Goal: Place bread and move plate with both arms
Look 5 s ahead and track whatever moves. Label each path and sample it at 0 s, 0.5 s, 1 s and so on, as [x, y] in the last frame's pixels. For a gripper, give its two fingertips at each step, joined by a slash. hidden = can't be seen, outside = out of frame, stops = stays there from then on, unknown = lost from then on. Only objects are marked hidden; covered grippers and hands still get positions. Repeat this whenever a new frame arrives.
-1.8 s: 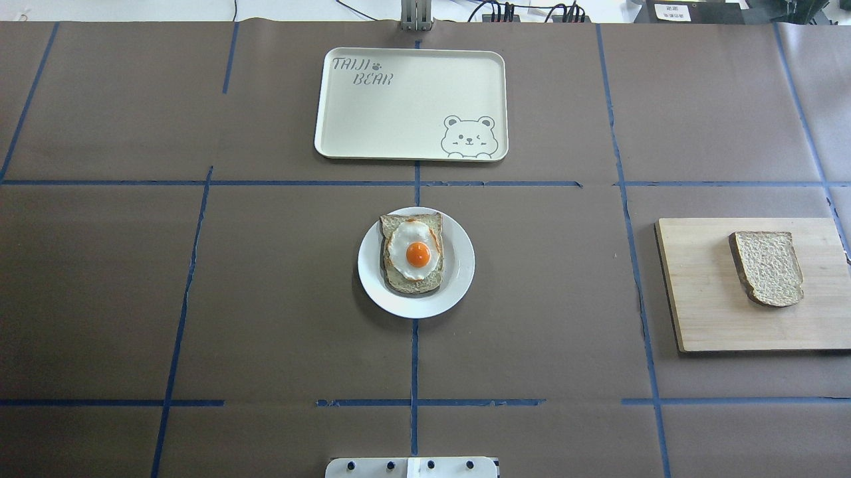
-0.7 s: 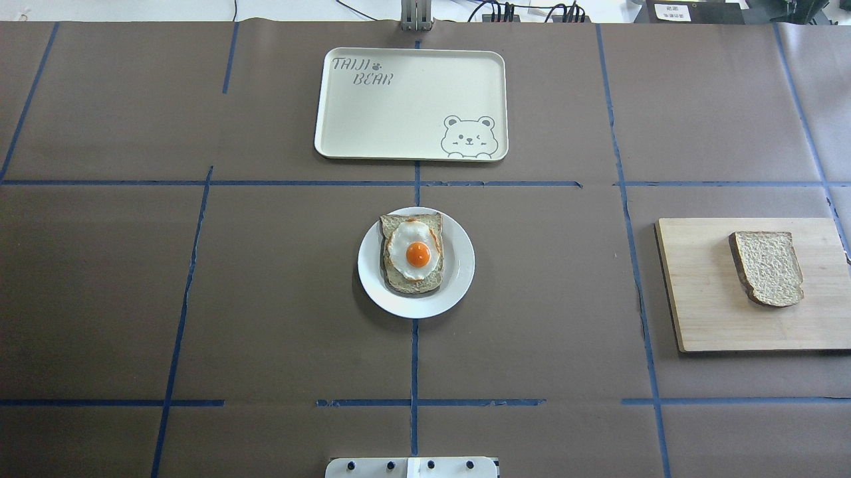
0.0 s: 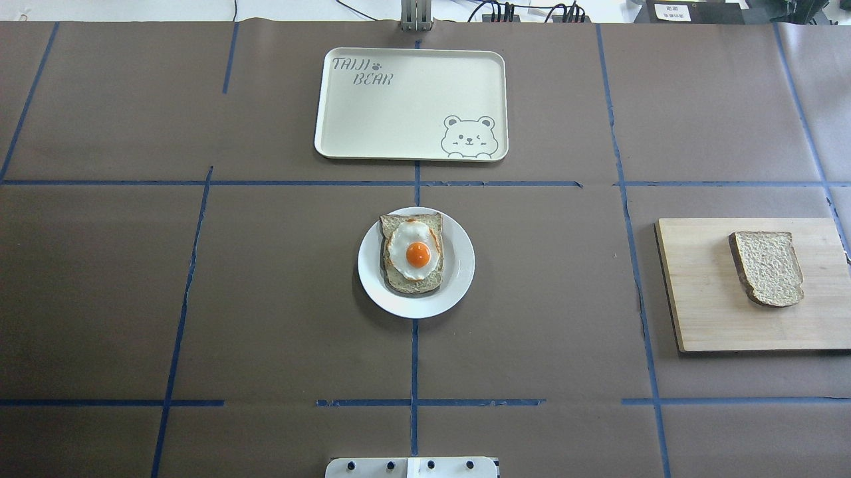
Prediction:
robot's right gripper: outside outside outside [815, 206]/outside [787, 229]/[827, 235] [783, 251]/[816, 255] [789, 265]/[817, 268] [782, 265]/[810, 267] [780, 266]/[807, 269] [788, 268]/[797, 269] [791, 268]/[794, 269]

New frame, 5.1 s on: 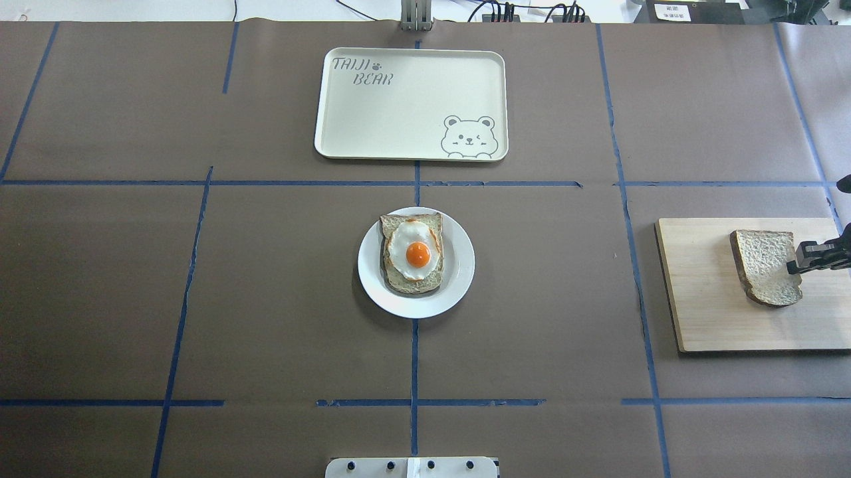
plain bread slice: [767, 267] [755, 257] [745, 233] [678, 170] [526, 151] [468, 188] [430, 235] [416, 255] stops
robot's left gripper: outside outside outside outside outside outside outside outside outside outside outside/[4, 156]
robot's right gripper: [791, 267]/[794, 268] [786, 256]/[789, 256] [781, 229]/[782, 229] [714, 168]/[715, 168] [547, 144]/[549, 144] [443, 214]/[444, 214] [437, 247]/[438, 247] [446, 260]/[448, 260] [440, 245]/[470, 249] [494, 189]/[539, 200] [572, 179]/[625, 180]

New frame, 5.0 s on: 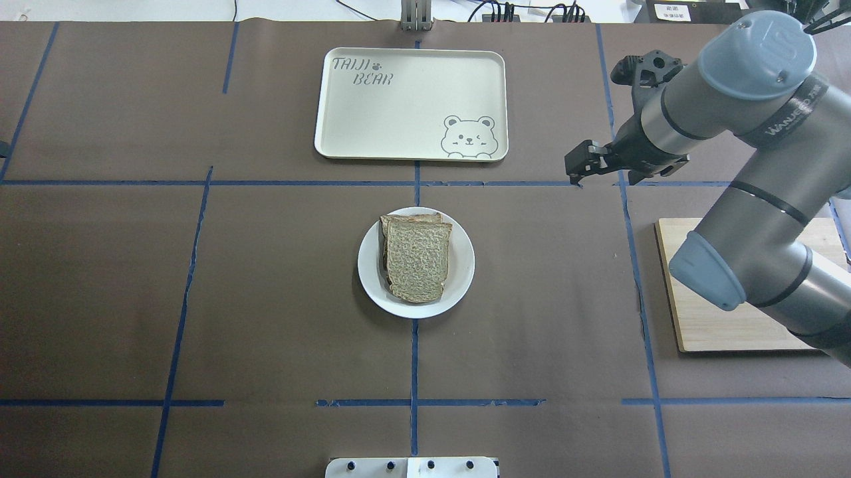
plain bread slice: [418, 260] [418, 260] [418, 260] [418, 260] [418, 260] [418, 260] [418, 260] [418, 260] [420, 257] [426, 251] [432, 237]
round white plate: [416, 263] [416, 263] [416, 263] [416, 263] [416, 263] [416, 263] [416, 263] [416, 263] [419, 261] [424, 257] [432, 245]
bread slice with fried egg: [412, 254] [412, 254] [412, 254] [412, 254] [412, 254] [412, 254] [412, 254] [412, 254] [415, 252] [419, 247] [426, 235]
robot's left gripper: outside/[6, 156] [75, 178]/[111, 162] [164, 205]/[190, 182] [228, 218]/[245, 196] [313, 251]/[325, 236] [353, 278]/[364, 266] [360, 282]/[369, 272] [373, 280]/[382, 270] [376, 280]/[385, 271] [382, 276]/[388, 269] [397, 263]/[399, 261]
robot's right gripper: [573, 179]/[626, 180] [653, 189]/[709, 182] [677, 187]/[734, 180] [691, 185]/[746, 181] [701, 179]/[757, 176] [706, 179]/[762, 176] [707, 180]/[763, 177] [707, 181]/[762, 178] [709, 181]/[765, 179] [713, 179]/[769, 177] [722, 180]/[777, 178]

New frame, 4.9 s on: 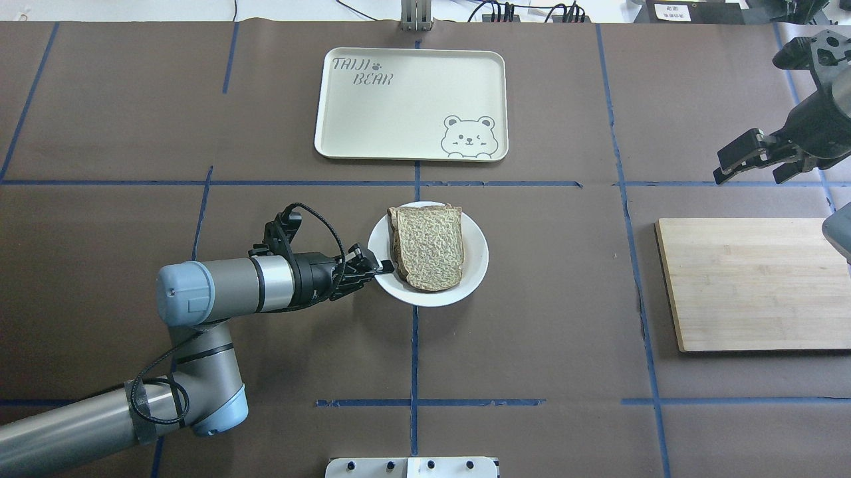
plain bread slice: [429, 247] [437, 203] [429, 125] [414, 83] [408, 85] stops
round white plate: [428, 254] [439, 213] [430, 135] [413, 92] [407, 94] stops
bread slice with fried egg: [423, 244] [431, 204] [421, 127] [404, 86] [399, 88] stops
robot's left gripper: [392, 268]/[394, 266] [401, 231]/[402, 229] [408, 149]/[409, 146] [387, 113]/[387, 111] [387, 119]/[388, 117] [375, 133]/[385, 113] [297, 130]/[317, 90] [150, 97]/[176, 60] [1, 89]/[35, 65] outside outside
robot's right gripper: [718, 179]/[773, 178] [744, 184]/[799, 179] [813, 193]/outside [821, 183]/outside [821, 179]/outside [821, 177]/outside [823, 177]/outside [822, 174]/outside [827, 176]/outside [835, 175]/outside outside

